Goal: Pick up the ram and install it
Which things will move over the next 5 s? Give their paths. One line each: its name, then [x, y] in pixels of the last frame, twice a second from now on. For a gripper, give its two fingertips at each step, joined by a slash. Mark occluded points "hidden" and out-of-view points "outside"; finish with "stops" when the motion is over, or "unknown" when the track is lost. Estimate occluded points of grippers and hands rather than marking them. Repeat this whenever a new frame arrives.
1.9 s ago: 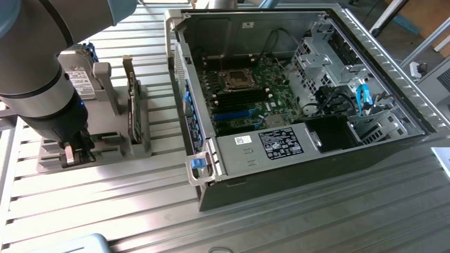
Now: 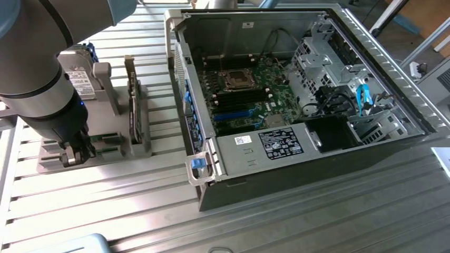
green RAM stick: [79, 154] [79, 153] [78, 153] [78, 153] [77, 151] [75, 149] [74, 148] [72, 146] [70, 144] [67, 141] [65, 138]
gripper: [88, 152]/[88, 154] [88, 152]/[88, 154] [88, 152]/[88, 153] [86, 150]/[87, 152] [85, 149]/[86, 151] [84, 147]/[84, 149] [83, 145]/[83, 147] [81, 143]/[81, 145] [78, 139]/[78, 141] [76, 136]/[76, 138] [74, 133]/[74, 135]

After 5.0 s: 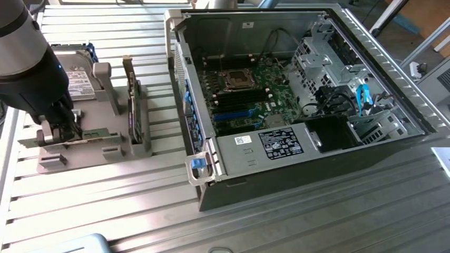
green RAM stick: [65, 138] [61, 134] [58, 131] [55, 128] [50, 123] [44, 117] [39, 111] [33, 103] [28, 96] [26, 92] [23, 87]
gripper: [74, 133]/[74, 135] [72, 131]/[72, 133] [69, 127]/[69, 129] [66, 123]/[66, 125] [62, 117]/[62, 119] [58, 111]/[58, 113] [53, 105]/[53, 107] [47, 96]/[46, 99] [41, 90]/[41, 92] [37, 83]/[36, 85] [35, 81]/[35, 84]

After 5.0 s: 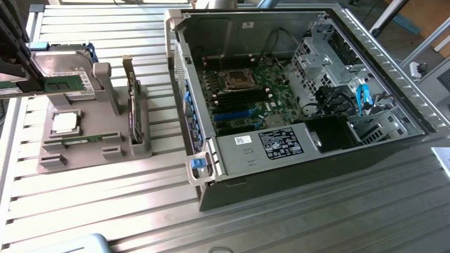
green RAM stick: [23, 87] [28, 87] [32, 87] [51, 85] [74, 83] [98, 81] [119, 79] [142, 77] [165, 75] [179, 74] [197, 72]
gripper: [35, 81]/[35, 84] [36, 81]/[36, 84] [44, 81]/[44, 83] [64, 79]/[64, 81] [89, 77]/[90, 79] [111, 75]/[112, 77] [128, 74]/[129, 76] [152, 72]/[152, 74] [173, 70]/[174, 72] [187, 69]/[188, 71] [205, 67]/[205, 69]

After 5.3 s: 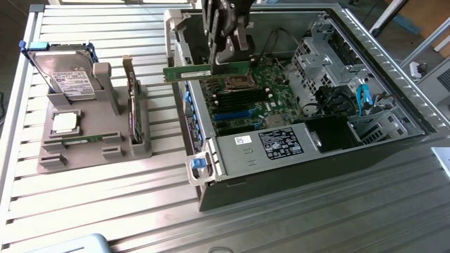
green RAM stick: [207, 71] [224, 70] [237, 68] [254, 67] [270, 66] [284, 65] [295, 64] stops
gripper: [217, 67]/[217, 68] [234, 65]/[234, 67] [247, 64]/[248, 66] [262, 63]/[263, 65] [280, 62]/[281, 64] [295, 61]/[296, 62] [304, 60]/[305, 62] stops

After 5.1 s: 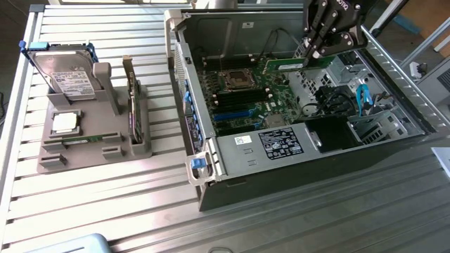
green RAM stick: [298, 64] [295, 63] [292, 64] [289, 65] [285, 69] [281, 72] [276, 75] [272, 77] [268, 78] [265, 80] [261, 82]
gripper: [307, 60]/[308, 62] [303, 59]/[304, 61] [299, 61]/[300, 63] [296, 63]/[297, 64] [293, 66]/[293, 68] [288, 70]/[288, 71] [284, 72]/[285, 73] [281, 75]/[281, 77] [275, 75]/[276, 76] [272, 76]/[272, 77] [269, 78]/[270, 79]

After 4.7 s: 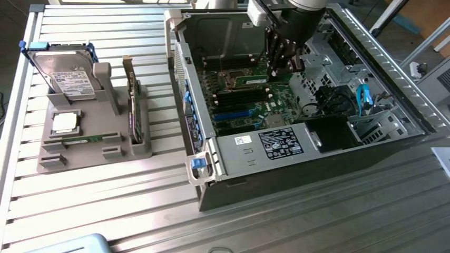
green RAM stick: [264, 80] [260, 83] [255, 85] [253, 87] [250, 89] [249, 90] [246, 93] [244, 95] stops
gripper: [270, 77]/[271, 78] [268, 78]/[269, 79] [262, 82]/[263, 83] [259, 83]/[260, 85] [256, 85]/[257, 87] [255, 87]/[256, 88] [252, 90]/[253, 91] stops

